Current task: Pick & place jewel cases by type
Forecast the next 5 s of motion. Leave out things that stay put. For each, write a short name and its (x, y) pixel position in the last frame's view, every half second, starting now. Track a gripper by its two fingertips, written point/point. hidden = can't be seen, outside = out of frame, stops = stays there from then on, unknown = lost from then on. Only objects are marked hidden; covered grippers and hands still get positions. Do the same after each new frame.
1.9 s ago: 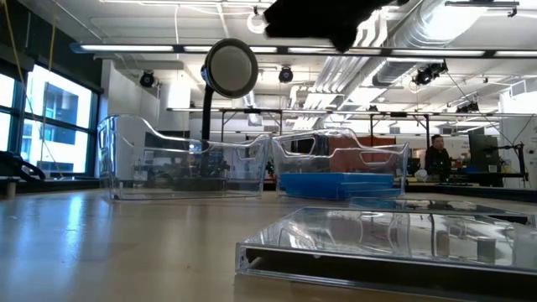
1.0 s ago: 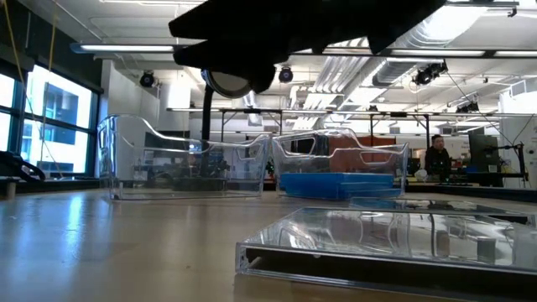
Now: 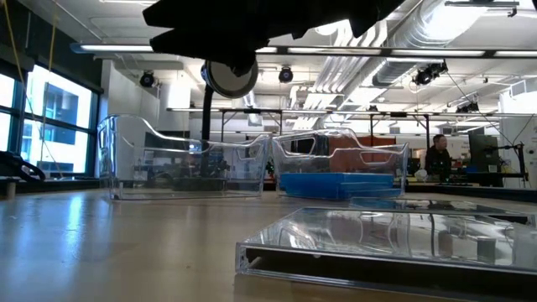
clear jewel case with black tray: hidden (13, 217) (38, 219) (59, 220) (66, 220) (68, 219) (70, 218) (71, 217) (67, 215) (63, 213) (57, 210)
robot's right gripper: (144, 13)/(151, 37) (149, 27)/(155, 49) (161, 77)/(168, 95) (181, 133)/(190, 147) (182, 156)/(192, 171) (183, 158)/(196, 175) (186, 162)/(199, 178) (184, 166)/(198, 182) (176, 192)/(191, 208) (161, 189)/(174, 209) (151, 160)/(159, 181)

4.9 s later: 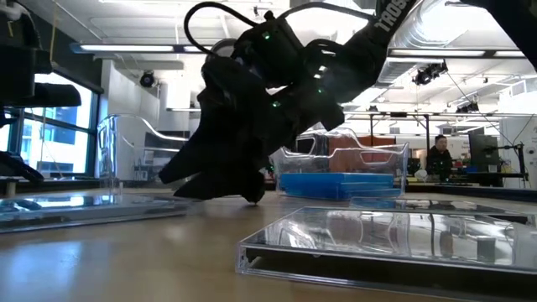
clear jewel case with black tray: (59, 211) (50, 203) (58, 207) (72, 209) (77, 213) (76, 217) stops
robot's left gripper: outside outside outside outside outside outside outside outside outside (14, 186)/(16, 176) (40, 186)/(42, 174)
robot's right gripper: (152, 170)/(162, 193) (144, 144)/(154, 165) (152, 166)/(162, 188) (169, 196)/(178, 207) (187, 214)/(194, 221) (180, 212)/(185, 218) (185, 163)/(191, 168) (209, 178)/(208, 167) (184, 195)/(185, 180) (180, 211)/(181, 192) (183, 214)/(181, 194)

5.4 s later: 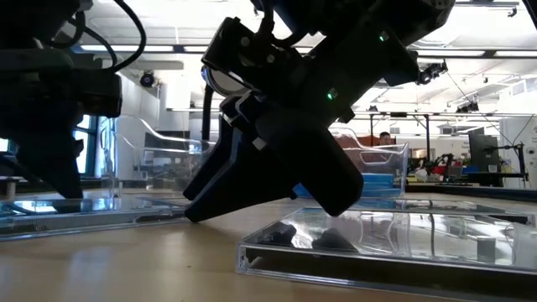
clear jewel case with black tray: (76, 217) (76, 217) (74, 213) (71, 183) (69, 155) (70, 136) (72, 126) (74, 117) (80, 115) (71, 151) (71, 151)
clear jewel case with black tray: (401, 248) (401, 248) (421, 254) (421, 257) (420, 262) (414, 266) (404, 268) (386, 269) (287, 246) stops
robot's left gripper: (73, 185)/(70, 173) (46, 193)/(39, 178) (64, 171)/(56, 147) (86, 126)/(76, 95) (90, 120)/(81, 89) (110, 106)/(103, 74) (119, 96)/(117, 61) (124, 98)/(130, 63) (131, 80)/(137, 42) (120, 95)/(121, 92) (121, 96)/(121, 94)
robot's right gripper: (187, 219)/(186, 198) (186, 216)/(185, 196) (192, 230)/(189, 203) (195, 230)/(196, 206) (188, 221)/(190, 197) (168, 203)/(172, 177) (162, 192)/(169, 168) (167, 187)/(174, 170) (172, 173)/(182, 161) (174, 174)/(184, 162) (181, 174)/(191, 161)

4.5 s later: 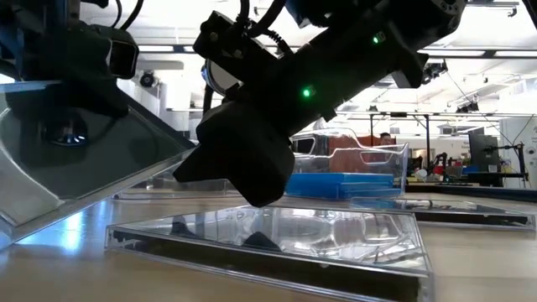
clear jewel case with black tray: (71, 151) (71, 151) (81, 143) (106, 134) (153, 78) (183, 58) (184, 84) (161, 121) (157, 145) (161, 156) (160, 157)
clear plastic bin: (185, 163) (185, 163) (185, 163) (185, 163) (185, 163) (185, 163) (185, 163) (184, 163) (175, 163) stops
robot's left gripper: (120, 95)/(121, 92) (121, 96)/(121, 94) (134, 80)/(134, 75) (157, 59)/(157, 54) (179, 45)/(179, 40) (203, 9)/(204, 6) (200, 45)/(201, 44) (185, 90)/(185, 89) (188, 116)/(189, 115) (187, 130)/(186, 128) (173, 135)/(173, 133)
robot's right gripper: (174, 174)/(184, 162) (181, 174)/(191, 161) (203, 129)/(213, 114) (234, 83)/(244, 72) outside outside outside outside outside stops

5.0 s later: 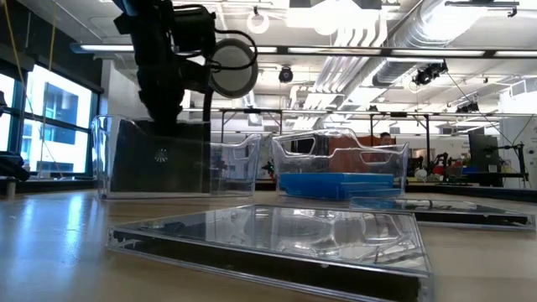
clear jewel case with black tray: (160, 157) (155, 156) (150, 155) (150, 155) (150, 155) (151, 159) (155, 179) (158, 190) stops
robot's left gripper: (173, 135)/(173, 133) (167, 122)/(168, 120) (162, 116)/(163, 114) (162, 115)/(162, 115) (161, 116)/(162, 112) (159, 117)/(159, 114) (154, 114)/(154, 113) (160, 114)/(160, 112) (171, 82)/(172, 77) (141, 27)/(143, 18) (115, 23)/(113, 5)
robot's right gripper: outside outside outside outside outside outside outside outside outside (340, 69)/(343, 76) (343, 75)/(346, 83)

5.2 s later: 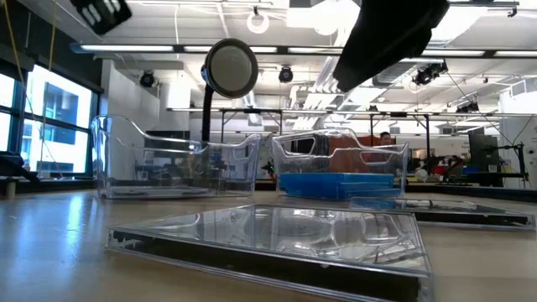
clear jewel case with black tray: (287, 246) (287, 246) (287, 246) (287, 246) (282, 247) (274, 248) (268, 230) (279, 227) (304, 205) (319, 217) (319, 218)
robot's left gripper: outside (103, 50)/(64, 25) (149, 152)/(108, 146) (172, 161)/(128, 160) (174, 180)/(136, 185) (174, 190)/(140, 198) (175, 196)/(144, 206) (192, 181)/(161, 194) (249, 166)/(240, 177) (291, 155)/(289, 161) (281, 106)/(278, 106)
robot's right gripper: (335, 81)/(339, 88) (304, 145)/(309, 156) (303, 190)/(307, 201) (281, 172)/(286, 189) (292, 222)/(298, 234) (278, 200)/(282, 219) (250, 175)/(253, 193) (264, 174)/(267, 193) (300, 127)/(301, 146) (349, 169)/(349, 177) (372, 119)/(368, 128)

